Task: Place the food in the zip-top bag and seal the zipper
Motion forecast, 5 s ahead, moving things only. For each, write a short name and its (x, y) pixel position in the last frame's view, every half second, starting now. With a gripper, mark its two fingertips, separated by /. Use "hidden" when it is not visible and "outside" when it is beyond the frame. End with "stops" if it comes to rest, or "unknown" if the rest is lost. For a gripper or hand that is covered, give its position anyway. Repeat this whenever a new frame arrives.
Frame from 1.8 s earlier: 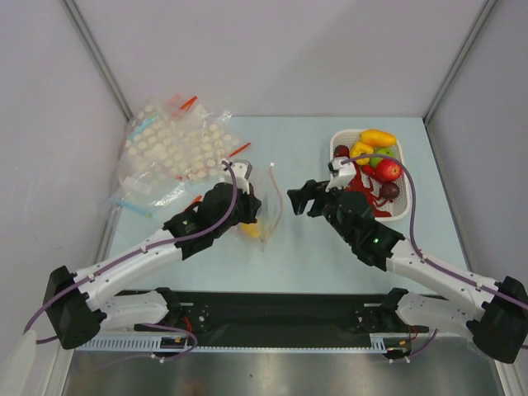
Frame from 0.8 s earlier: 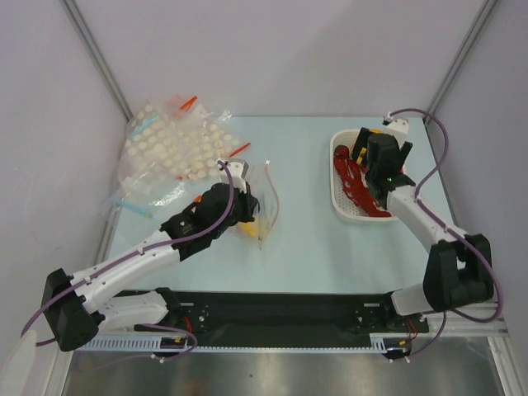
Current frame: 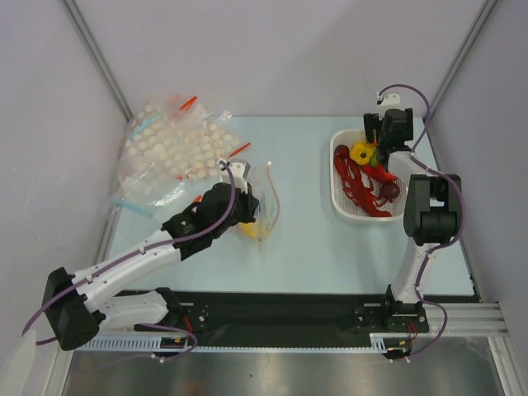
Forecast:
white perforated basket: (370, 176) (370, 178) (370, 180) (365, 183) (361, 185) (356, 185) (353, 186) stops
orange-yellow mango: (379, 140) (380, 145) (381, 149) (381, 154) (382, 159) (381, 161) (380, 161) hidden hidden hidden hidden
red apple: (388, 171) (387, 173) (387, 176) (375, 183) (367, 187) (363, 187) (361, 189) stops
dark purple plum: (389, 191) (390, 194) (390, 198) (385, 203) (379, 206) (373, 207) (370, 208) stops
yellow bell pepper: (361, 153) (364, 155) (366, 158) (366, 161) stops
green apple: (382, 158) (383, 163) (384, 167) (386, 172) (384, 176) (381, 178) stops
red toy lobster: (359, 188) (358, 191) (358, 193) (353, 194) (348, 195) (343, 195) (341, 195) stops
robot's right gripper: (375, 130)/(402, 126) (365, 131)/(391, 126) (369, 141)/(395, 139) (371, 148)/(397, 146) (373, 150)/(393, 147) (374, 141)/(385, 140) (368, 150)/(391, 149) (370, 154)/(393, 151) (370, 154)/(393, 150) (377, 159)/(402, 156) (377, 160)/(402, 157)

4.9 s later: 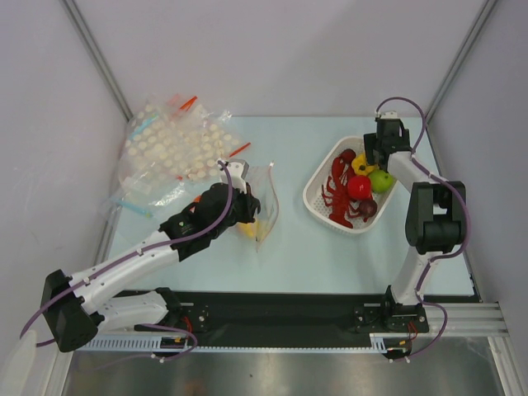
orange-yellow mango: hidden hidden hidden (329, 147) (299, 180) (275, 197) (274, 199) (278, 209) (265, 216) (255, 219) (256, 221)
dark purple plum: (367, 207) (361, 206) (354, 204) (354, 204) hidden hidden (354, 204) (354, 204) hidden hidden hidden
red toy lobster: (338, 193) (334, 190) (329, 187) stops
robot's left gripper: (258, 201)/(258, 201) (258, 201)/(258, 201) (257, 200)/(257, 200) (257, 200)/(257, 200) (255, 199)/(255, 199) (254, 199)/(254, 199) (254, 198)/(254, 198) (271, 203)/(271, 203) (258, 201)/(258, 201) (249, 195)/(249, 195) (252, 197)/(252, 197)
robot's right gripper: (377, 159)/(402, 157) (378, 165)/(399, 162) (369, 160)/(387, 158) (327, 162)/(345, 157) (297, 195)/(312, 187) (274, 213)/(285, 203) (269, 217)/(281, 210) (272, 211)/(287, 206) (279, 204)/(300, 198) (331, 179)/(360, 185) (342, 182)/(369, 188)

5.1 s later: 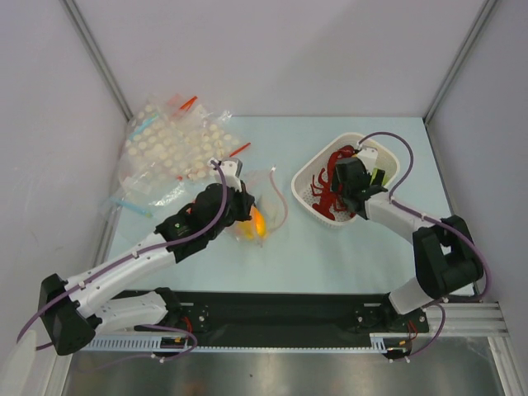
red apple: hidden hidden hidden (309, 178) (270, 210) (265, 216) (261, 221) stops
robot's right gripper: (342, 183)/(368, 190) (344, 181)/(361, 184) (339, 173)/(357, 177) (302, 191)/(317, 181) (270, 226)/(278, 209) (267, 222)/(283, 199) (303, 186)/(327, 177) (324, 184)/(350, 185) (340, 184)/(367, 194) (341, 190)/(366, 200) (343, 197)/(362, 207)

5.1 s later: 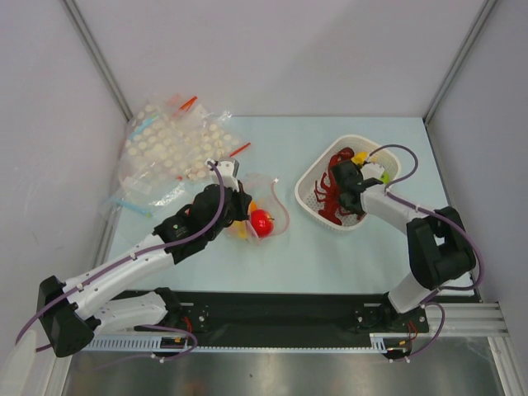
dark purple plum: hidden (352, 195) (352, 195) hidden (309, 186) (295, 197) (269, 220) (267, 210) (261, 200) (259, 202) (258, 204)
robot's left gripper: (250, 197)/(250, 197) (250, 197)/(250, 197) (250, 197)/(250, 197) (251, 197)/(251, 197) (251, 197)/(251, 197) (251, 197)/(251, 197) (257, 200)/(257, 200) (265, 203)/(265, 203) (246, 190)/(246, 190) (240, 190)/(240, 190) (245, 193)/(245, 193)
robot's right gripper: (349, 202)/(357, 206) (351, 187)/(371, 198) (344, 181)/(368, 193) (345, 182)/(359, 189) (328, 176)/(343, 178) (284, 211)/(293, 198) (267, 225)/(276, 211) (270, 206)/(291, 189) (303, 182)/(330, 174) (344, 172)/(370, 181) (353, 164)/(379, 174)

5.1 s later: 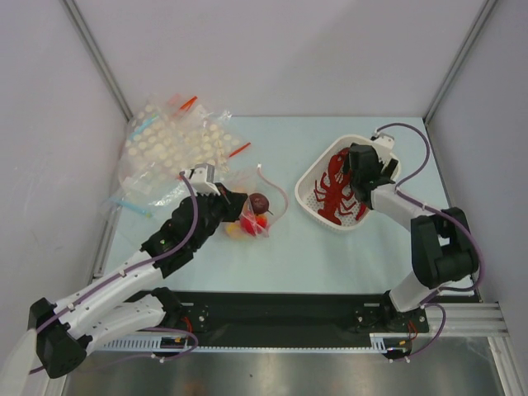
yellow bell pepper: hidden hidden (360, 160) (360, 160) hidden (356, 157) (345, 155) (307, 166) (266, 195) (256, 205) (262, 199)
green apple: hidden hidden hidden hidden (375, 180) hidden hidden (373, 170) stops
robot's right gripper: (355, 165)/(380, 175) (368, 172)/(386, 182) (361, 171)/(382, 182) (362, 158)/(380, 167) (352, 160)/(366, 168) (357, 163)/(357, 163) (355, 157)/(355, 157) (323, 173)/(323, 173) (277, 213)/(277, 213) (275, 211)/(275, 211) (282, 202)/(282, 202)

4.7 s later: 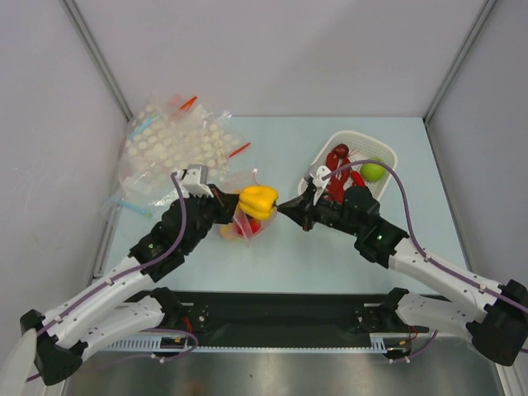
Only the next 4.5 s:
clear zip-top bag: (248, 207) (252, 207) (250, 208) (253, 213) (256, 220) (255, 221) (255, 222) (260, 221) (272, 219) (290, 220)
orange-yellow mango: hidden hidden hidden hidden hidden (238, 229) (238, 229) (245, 226) (261, 221) (284, 221)
red apple: (248, 224) (250, 224) (246, 226) (246, 232) (258, 237) (257, 239) (256, 240) (261, 239) (273, 237) (304, 237)
dark purple plum: hidden (254, 208) (252, 209) (253, 213) hidden (260, 218) (260, 217) (264, 216) (277, 213) hidden
yellow bell pepper: (258, 201) (265, 196) (261, 197) (262, 196) (255, 205) (246, 238) (243, 253) (248, 252) (261, 249) (295, 246)
small yellow fruit: (229, 229) (231, 230) (229, 233) (228, 237) (239, 246) hidden hidden hidden hidden hidden
robot's left gripper: (239, 195)/(239, 195) (246, 195)/(246, 195) (240, 193)/(240, 193) (245, 193)/(245, 193) (265, 202)/(265, 202) (255, 199)/(255, 199) (253, 198)/(253, 198) (262, 201)/(263, 201) (275, 208)/(292, 221) (284, 212)/(302, 236)
robot's right gripper: (278, 207)/(278, 207) (283, 201)/(283, 201) (279, 205)/(279, 205) (279, 202)/(279, 202) (267, 209)/(267, 209) (263, 212)/(274, 200) (278, 201)/(292, 190) (285, 200)/(285, 200) (290, 195)/(290, 195) (288, 195)/(288, 195)

